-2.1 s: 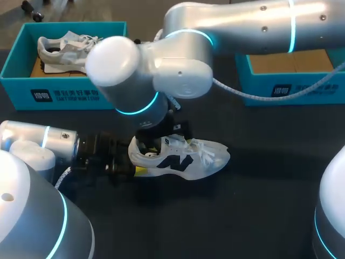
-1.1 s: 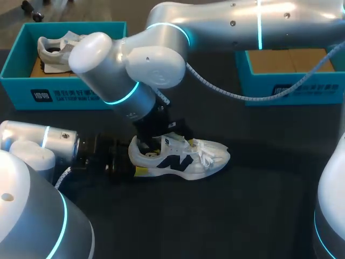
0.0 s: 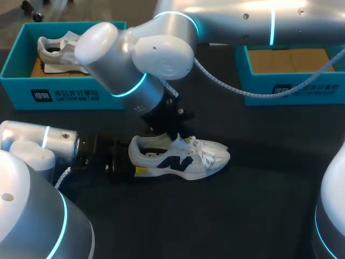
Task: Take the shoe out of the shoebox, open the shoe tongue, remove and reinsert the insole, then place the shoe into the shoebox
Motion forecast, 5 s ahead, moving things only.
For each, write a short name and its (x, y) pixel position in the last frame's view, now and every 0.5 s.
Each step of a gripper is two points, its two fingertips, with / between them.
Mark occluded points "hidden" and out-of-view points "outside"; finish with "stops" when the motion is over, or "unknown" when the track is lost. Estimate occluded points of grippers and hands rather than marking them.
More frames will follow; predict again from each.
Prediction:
robot's right gripper: (186, 144)/(189, 143) (187, 143)/(188, 143) (186, 143)/(187, 143) (193, 139)/(194, 139) (198, 140)/(204, 140) (206, 143)/(217, 143) (213, 148)/(226, 149) (210, 154)/(230, 156) (210, 148)/(239, 152) (209, 136)/(239, 139) (196, 134)/(227, 135)

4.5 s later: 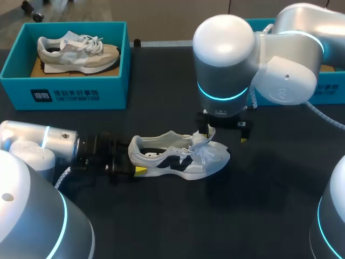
robot's right gripper: (209, 136)/(239, 139) (196, 134)/(227, 135) (181, 135)/(213, 131) (172, 142)/(202, 132) (167, 133)/(197, 122) (165, 134)/(193, 121) (166, 128)/(187, 106) (165, 125)/(175, 97) (168, 130)/(169, 105) (163, 126)/(163, 123) (163, 125)/(163, 125)

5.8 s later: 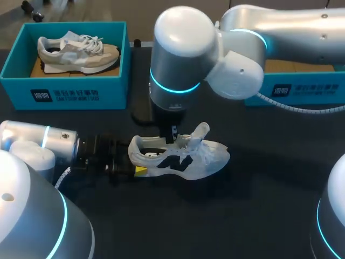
robot's right gripper: (163, 136)/(163, 136) (161, 138)/(161, 138) (159, 147)/(159, 147) (165, 150)/(165, 150) (169, 156)/(169, 156) (169, 151)/(169, 151) (167, 154)/(168, 148) (166, 160)/(168, 151) (167, 158)/(167, 158) (167, 153)/(167, 153) (169, 144)/(169, 144)

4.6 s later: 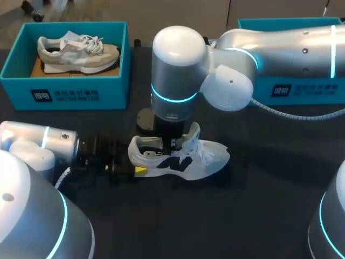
black insole: (180, 157) (178, 153) (176, 149) (168, 148) stops
robot's right gripper: (167, 152)/(167, 152) (168, 142)/(168, 142) (168, 138)/(168, 138) (159, 135)/(159, 135) (151, 136)/(151, 130) (154, 145)/(154, 120) (154, 146)/(155, 122) (149, 142)/(153, 123) (149, 144)/(154, 130) (149, 147)/(151, 138) (145, 147)/(147, 141)

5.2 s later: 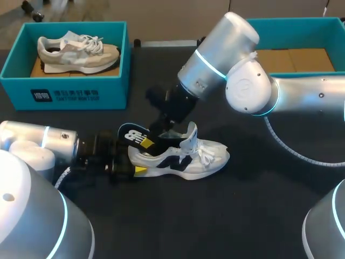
black insole: (165, 148) (161, 144) (154, 131) (150, 112) (149, 111) (136, 85) (134, 78) (135, 77) (144, 75) (153, 74) (162, 73)
robot's right gripper: (144, 147)/(145, 141) (139, 137)/(139, 137) (133, 119)/(133, 119) (128, 100)/(129, 99) (128, 99)/(128, 98) (119, 69)/(119, 68) (118, 60)/(118, 60) (119, 55)/(119, 55) (128, 35)/(128, 35) (137, 37)/(137, 37) (144, 42)/(144, 42)

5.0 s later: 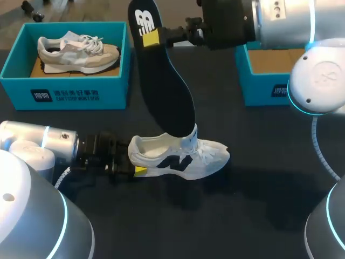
black insole: (162, 73) (177, 71) (191, 74) (198, 92) (195, 103) (199, 100) (204, 94) (204, 95) (203, 97) stops
robot's right gripper: (144, 42)/(144, 42) (152, 31)/(152, 31) (179, 41)/(179, 41) (188, 53)/(188, 54) (180, 71)/(180, 71) (184, 64)/(184, 65) (189, 53)/(189, 53) (185, 56)/(185, 56) (184, 60)/(184, 61) stops

